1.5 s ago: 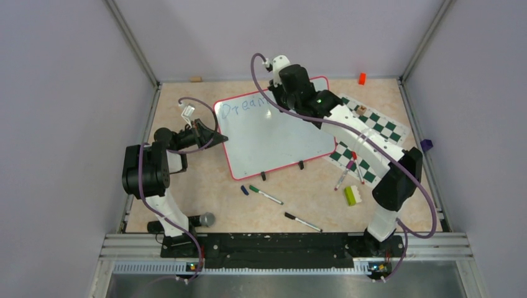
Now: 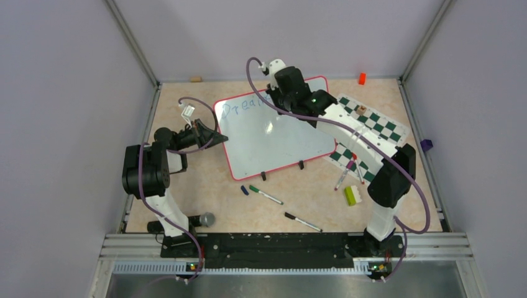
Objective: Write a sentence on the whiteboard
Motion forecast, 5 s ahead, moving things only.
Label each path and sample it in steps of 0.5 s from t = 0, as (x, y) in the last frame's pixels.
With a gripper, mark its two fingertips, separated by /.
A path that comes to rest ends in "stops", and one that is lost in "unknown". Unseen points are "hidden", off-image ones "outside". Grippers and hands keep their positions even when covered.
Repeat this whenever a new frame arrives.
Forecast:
robot's right gripper: (277, 103)/(279, 102) (280, 107)/(282, 106) (275, 110)/(277, 109) (293, 102)/(295, 101) (297, 102)/(299, 101) (288, 111)/(290, 111) (255, 127)/(257, 126) (246, 128)/(248, 126) stops

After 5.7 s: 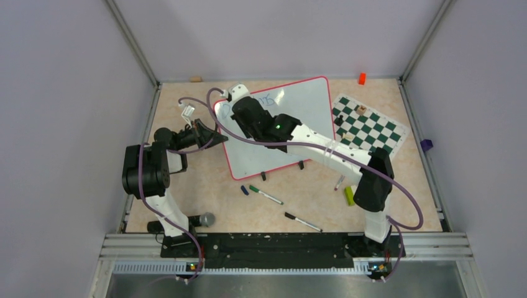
white marker with blue ink: hidden hidden hidden hidden hidden hidden hidden hidden hidden (313, 102) (319, 118)
robot's right gripper: (246, 123)/(248, 122) (247, 127)/(249, 126) (250, 135)/(252, 134) (250, 133)/(252, 131) (249, 126)/(250, 124) (246, 127)/(247, 125) (245, 128)/(247, 127) (246, 127)/(248, 125) (250, 126)/(251, 125) (306, 96)/(308, 94) (317, 127)/(318, 126)

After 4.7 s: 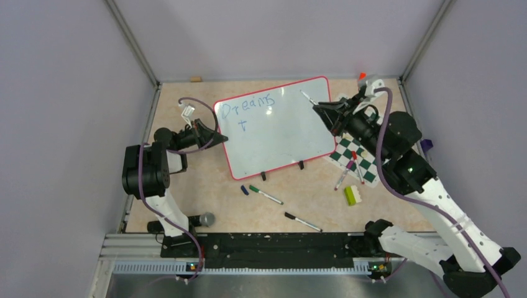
white marker with blue ink: (313, 102) (323, 128) (317, 137) (301, 136) (285, 135) hidden hidden hidden hidden hidden hidden
robot's right gripper: (315, 104)/(317, 103) (326, 131)/(327, 130) (319, 138)/(321, 137) (312, 136)/(313, 135) (284, 136)/(286, 135) (266, 134)/(268, 132) (260, 131)/(262, 130) (264, 131)/(266, 130) (270, 133)/(272, 132) (270, 130)/(272, 128) (264, 128)/(265, 127)

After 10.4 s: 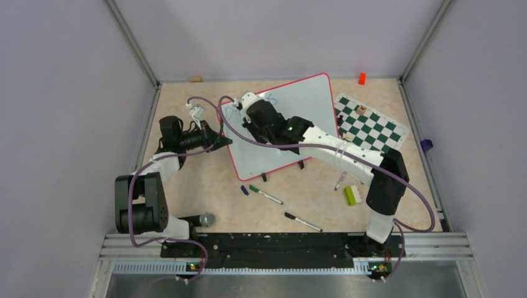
robot's right gripper: (256, 132)/(258, 131) (259, 132)/(261, 130) (260, 125)/(262, 123) (261, 130)/(263, 129) (264, 130)/(266, 129) (268, 122)/(270, 121) (266, 119)/(268, 118) (267, 121)/(269, 120) (271, 129)/(273, 128) (271, 126)/(273, 125) (271, 121)/(273, 120)

